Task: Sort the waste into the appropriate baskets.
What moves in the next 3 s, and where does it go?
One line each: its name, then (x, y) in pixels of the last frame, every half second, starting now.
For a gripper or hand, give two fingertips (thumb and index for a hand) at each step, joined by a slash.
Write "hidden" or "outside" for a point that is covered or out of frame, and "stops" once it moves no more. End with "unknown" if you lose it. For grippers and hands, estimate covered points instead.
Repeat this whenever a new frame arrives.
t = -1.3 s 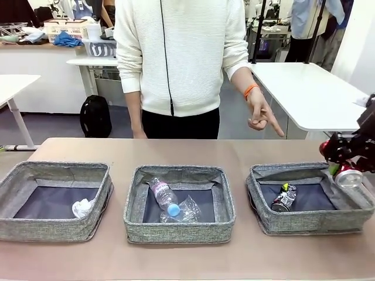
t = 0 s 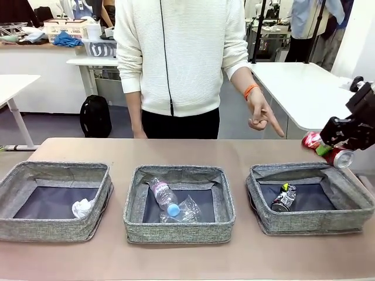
crushed red soda can: (328, 149) (325, 173) (323, 196) stops
crushed black drink can: (284, 198) (280, 198) (275, 198) stops
human hand on the left: (146, 146)/(142, 157) (146, 146)/(142, 157) (145, 146)/(141, 157) (139, 145)/(135, 156) (134, 145)/(131, 155) (142, 145)/(138, 156) (149, 146)/(145, 156)
human hand on the right: (255, 122)/(283, 136) (237, 116)/(253, 127) (219, 110)/(222, 118) (212, 130)/(215, 139) (206, 146)/(210, 157) (210, 147)/(213, 157) (214, 148)/(217, 158)
robot's right gripper: (345, 155)/(317, 149) (345, 154)/(316, 147) (331, 150)/(306, 137) (307, 109)/(309, 71) (298, 108)/(295, 68) (296, 119)/(286, 83) (297, 117)/(288, 80)

